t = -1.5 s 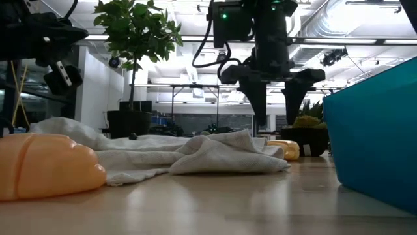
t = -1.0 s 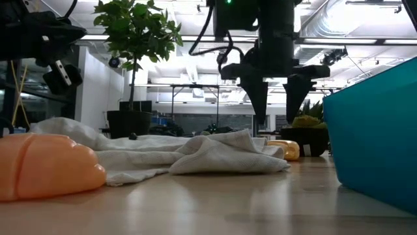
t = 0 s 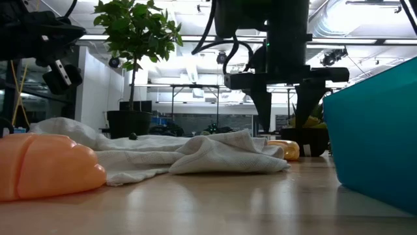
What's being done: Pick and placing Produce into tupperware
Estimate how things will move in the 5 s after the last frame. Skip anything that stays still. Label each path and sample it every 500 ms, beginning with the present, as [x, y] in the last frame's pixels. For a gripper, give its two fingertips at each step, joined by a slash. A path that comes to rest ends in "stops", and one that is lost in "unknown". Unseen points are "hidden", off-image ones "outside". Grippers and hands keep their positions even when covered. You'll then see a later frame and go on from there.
small yellow toy food: [281, 150] [281, 150] [281, 150] [281, 150] [281, 150] [281, 150] [281, 150] [279, 150] [278, 150] [273, 147] [265, 136]
robot's right gripper: [268, 131]/[297, 128] [273, 131]/[301, 127] [284, 87]/[309, 86] [302, 84]/[330, 93] [281, 125]/[308, 128] [269, 135]/[293, 138] [272, 145]/[297, 147] [267, 157]/[292, 160] [267, 152]/[291, 154] [270, 152]/[284, 153] [258, 139]/[272, 141]

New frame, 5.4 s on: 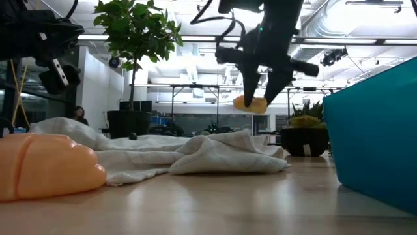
small yellow toy food: [250, 104] [255, 64] [261, 24] hidden hidden hidden hidden hidden hidden [412, 56] hidden
robot's left gripper: [82, 19]/[82, 19] [82, 19]/[82, 19] [82, 18]/[82, 18] [79, 16]/[79, 16] [85, 21]/[85, 21] [87, 24]/[87, 24] [93, 30]/[93, 30] stops
robot's right gripper: [249, 107]/[261, 108] [248, 66]/[261, 68] [260, 10]/[271, 14] outside outside outside outside outside outside outside outside

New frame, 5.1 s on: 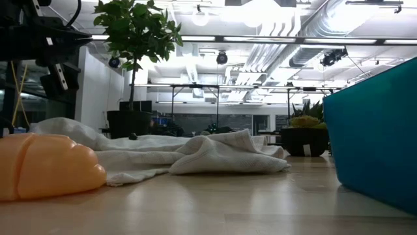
robot's left gripper: [91, 28]/[91, 28] [91, 28]/[91, 28] [91, 28]/[91, 28] [91, 28]/[91, 28] [86, 23]/[86, 23] [91, 27]/[91, 27] [99, 34]/[99, 34] stops
robot's right gripper: outside outside outside outside outside outside outside outside outside/[289, 17] [308, 4]/[304, 25] [319, 18]/[314, 38]

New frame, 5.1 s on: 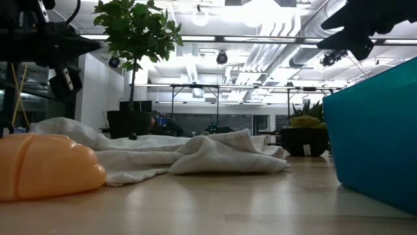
robot's left gripper: [100, 37]/[100, 37] [100, 37]/[100, 37] [100, 37]/[100, 37] [100, 37]/[100, 37] [99, 36]/[99, 36] [98, 36]/[98, 36] [98, 36]/[98, 36] [98, 35]/[98, 35] [97, 35]/[97, 35] [93, 31]/[93, 31] [91, 28]/[91, 28]
robot's right gripper: [321, 27]/[317, 45] [331, 38]/[325, 58] [349, 62]/[341, 80] [357, 95]/[352, 108] [355, 113]/[352, 122] [360, 131]/[355, 138] [364, 136]/[358, 142] [343, 107]/[338, 124] [328, 84]/[336, 101] [332, 94]/[349, 109] [325, 94]/[341, 103]

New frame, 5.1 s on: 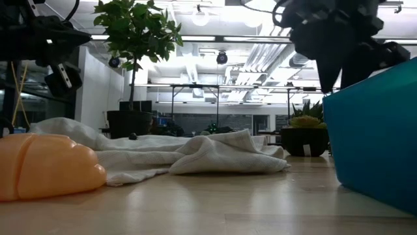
robot's left gripper: [91, 28]/[91, 28] [88, 25]/[88, 25] [87, 24]/[87, 24] [87, 24]/[87, 24] [87, 24]/[87, 24] [87, 24]/[87, 24] [84, 21]/[84, 21] [83, 20]/[83, 20] [81, 19]/[81, 19] [81, 21]/[81, 21] [83, 29]/[83, 29]
robot's right gripper: [325, 93]/[341, 101] [330, 113]/[346, 115] [319, 119]/[335, 121] [316, 121]/[332, 122] [319, 122]/[335, 123] [322, 127]/[339, 127] [327, 137]/[344, 137] [326, 138]/[343, 138] [333, 139]/[350, 140] [339, 148]/[355, 150] [332, 153]/[347, 155]

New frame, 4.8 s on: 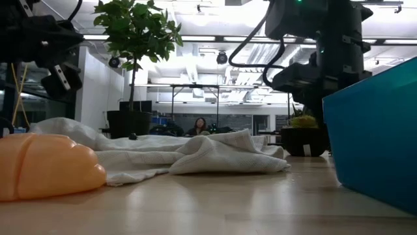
robot's right gripper: [332, 150]/[347, 151] [334, 153]/[348, 155] [331, 154]/[346, 156] [332, 159]/[347, 160] [334, 164]/[349, 165] [337, 164]/[347, 165] [338, 164]/[344, 164] [320, 146]/[326, 147] [291, 110]/[296, 112] [297, 75]/[302, 78] [375, 28]/[379, 34]

